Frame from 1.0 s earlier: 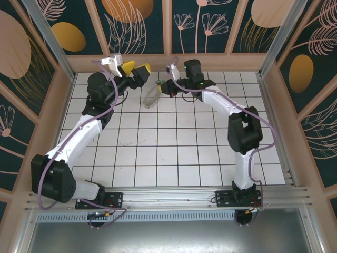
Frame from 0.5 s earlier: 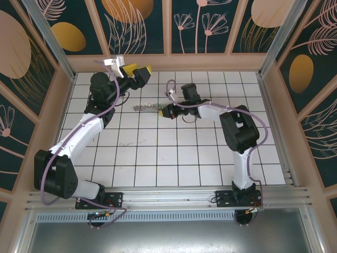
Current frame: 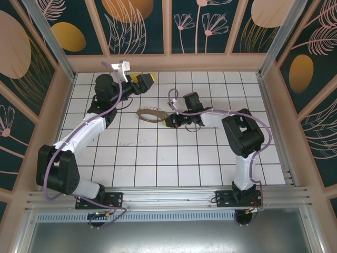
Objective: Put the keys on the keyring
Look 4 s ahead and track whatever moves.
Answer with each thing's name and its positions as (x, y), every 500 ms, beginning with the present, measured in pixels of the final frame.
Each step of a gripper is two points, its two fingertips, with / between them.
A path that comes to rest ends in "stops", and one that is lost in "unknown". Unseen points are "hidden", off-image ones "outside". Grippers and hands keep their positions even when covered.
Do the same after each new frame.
metal keyring plate with small rings: (152, 115) (155, 121) (157, 126) stops
key with green tag: (164, 118) (168, 127) (169, 134) (169, 139) (166, 143) stops
robot's left gripper: (143, 75)/(153, 74) (148, 99)/(156, 94) (153, 110)/(160, 104) (154, 116)/(161, 110) (154, 117)/(161, 111) (149, 110)/(158, 107) (122, 95)/(139, 95) (92, 106)/(113, 104) (90, 121)/(110, 118)
robot's right gripper: (164, 123)/(164, 123) (168, 132)/(168, 132) (169, 139)/(169, 139) (168, 142)/(171, 142) (171, 140)/(176, 139) (185, 129)/(197, 126) (224, 99)/(241, 104) (240, 109)/(256, 118) (238, 114)/(255, 121)

